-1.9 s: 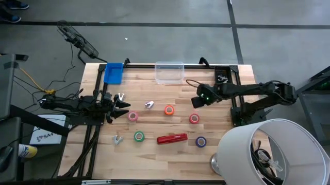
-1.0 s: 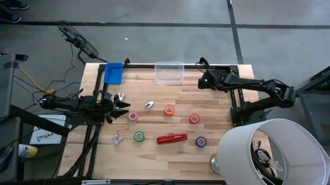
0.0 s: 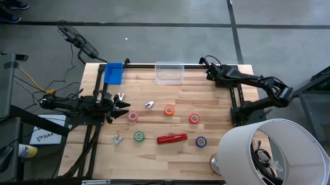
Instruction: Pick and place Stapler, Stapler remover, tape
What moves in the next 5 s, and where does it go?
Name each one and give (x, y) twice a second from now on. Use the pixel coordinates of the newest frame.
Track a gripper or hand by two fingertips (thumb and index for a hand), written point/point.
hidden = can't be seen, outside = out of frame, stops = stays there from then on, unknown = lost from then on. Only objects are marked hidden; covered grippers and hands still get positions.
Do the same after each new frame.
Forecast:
robot's right gripper: (220, 77)/(224, 78) (220, 78)/(224, 79) (217, 78)/(225, 80) (214, 79)/(222, 80) (210, 80)/(218, 80) (196, 83)/(203, 80) (189, 97)/(194, 93) (189, 116)/(195, 114) (196, 131)/(203, 129) (203, 139)/(211, 138) (201, 142)/(208, 140)

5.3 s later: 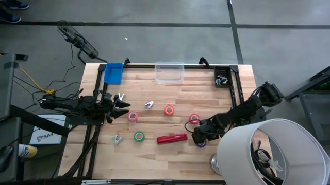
blue tape roll: (201, 142) (202, 141) (202, 136) (194, 121) (186, 101) (182, 82) (174, 71) hidden hidden hidden hidden
human hand: outside outside outside outside outside outside (184, 184)/(191, 182) (178, 183)/(183, 175) (177, 183)/(182, 174) (177, 183)/(181, 175) (176, 184)/(181, 179)
robot's right gripper: (201, 143)/(209, 141) (204, 141)/(208, 140) (205, 138)/(206, 137) (196, 120)/(197, 120) (186, 100)/(186, 99) (184, 80)/(184, 79) (176, 68)/(177, 68) (179, 70)/(180, 69) (179, 74)/(180, 73) (179, 76)/(180, 74) (178, 76)/(181, 72)

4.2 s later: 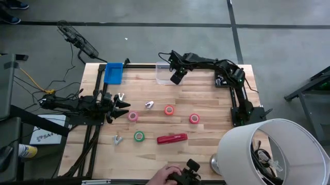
red tape roll: (194, 119) (194, 119) (194, 119) (194, 119) (194, 119) (194, 119) (194, 119) (194, 119) (195, 119) (196, 119) (187, 100)
human hand: (177, 182)/(181, 174) (176, 183)/(181, 177) (176, 184)/(181, 180) (177, 184)/(183, 184) outside outside outside outside outside outside outside
robot's right gripper: (179, 75)/(180, 74) (178, 76)/(181, 73) (179, 75)/(182, 71) (183, 83)/(187, 79) (192, 95)/(195, 90) (197, 111)/(200, 106) (197, 116)/(201, 112) (196, 117)/(200, 113) (196, 118)/(200, 115) (199, 117)/(200, 116) (189, 104)/(190, 103)

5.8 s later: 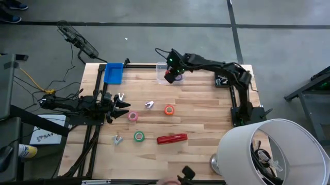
human hand: (173, 184)/(180, 183) (164, 176)/(168, 168) (163, 174)/(167, 166) (162, 172)/(166, 165) (164, 173)/(167, 166) (168, 177)/(170, 171) outside outside outside outside outside
robot's right gripper: (172, 73)/(172, 72) (167, 71)/(168, 70) (170, 73)/(171, 72) (170, 74)/(172, 73) (170, 73)/(172, 72) (167, 76)/(169, 73) (166, 85)/(167, 80) (165, 98)/(165, 94) (168, 108)/(167, 103) (168, 115)/(167, 110) (169, 115)/(168, 109)

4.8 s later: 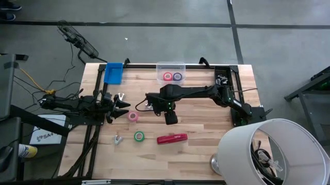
human hand: outside outside outside outside outside outside outside (177, 184)/(185, 184) (178, 178)/(182, 171) (171, 171)/(174, 164) (168, 171)/(172, 164)
robot's right gripper: (170, 115)/(169, 110) (169, 115)/(168, 110) (170, 117)/(168, 111) (172, 118)/(170, 112) (172, 114)/(171, 112) (170, 106)/(170, 105) (170, 88)/(170, 87) (171, 71)/(171, 70) (171, 67)/(172, 67) (173, 73)/(174, 72) (175, 76)/(176, 75)

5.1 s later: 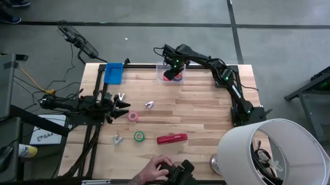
human hand: (168, 172)/(171, 164) (168, 171)/(171, 164) (167, 171)/(171, 164) (168, 171)/(171, 164) (171, 171)/(174, 164) (173, 180)/(176, 173) outside outside outside outside outside
robot's right gripper: (175, 76)/(175, 75) (174, 78)/(175, 77) (175, 78)/(176, 77) (174, 78)/(176, 76) (174, 75)/(177, 72) (170, 73)/(173, 69) (168, 83)/(169, 78) (168, 94)/(168, 89) (176, 102)/(175, 96) (179, 105)/(178, 98) (176, 115)/(176, 106)

